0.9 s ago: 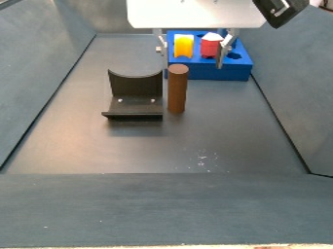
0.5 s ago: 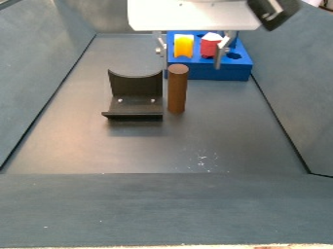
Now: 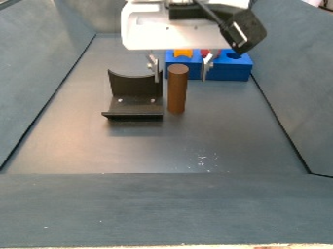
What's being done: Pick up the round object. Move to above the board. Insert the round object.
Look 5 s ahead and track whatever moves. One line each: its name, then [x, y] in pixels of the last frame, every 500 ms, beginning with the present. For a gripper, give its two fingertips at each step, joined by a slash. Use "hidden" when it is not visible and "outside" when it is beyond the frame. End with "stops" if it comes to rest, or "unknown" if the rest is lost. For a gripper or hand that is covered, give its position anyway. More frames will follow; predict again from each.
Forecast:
brown cylinder: [177, 89] [181, 89] [181, 88] [183, 86] [189, 73] [200, 44] [207, 17] [198, 6] [189, 0] [186, 0] [195, 12]
gripper: [160, 81]/[200, 81] [172, 86]/[190, 86] [172, 85]/[189, 85] [170, 87]/[187, 87] [181, 70]/[199, 69] [192, 36]/[211, 35] outside outside outside outside [190, 9]/[203, 9]

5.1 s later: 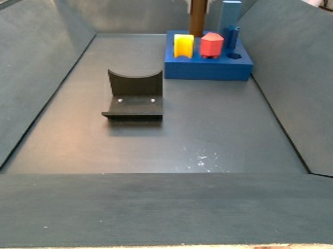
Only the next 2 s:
brown cylinder: [198, 15] [201, 25] [210, 22] [211, 25] [211, 25]
gripper: [191, 13]/[205, 14] [194, 21]/[207, 22] [204, 19]/[217, 19] [204, 22]/[217, 23] [202, 26]/[215, 26]

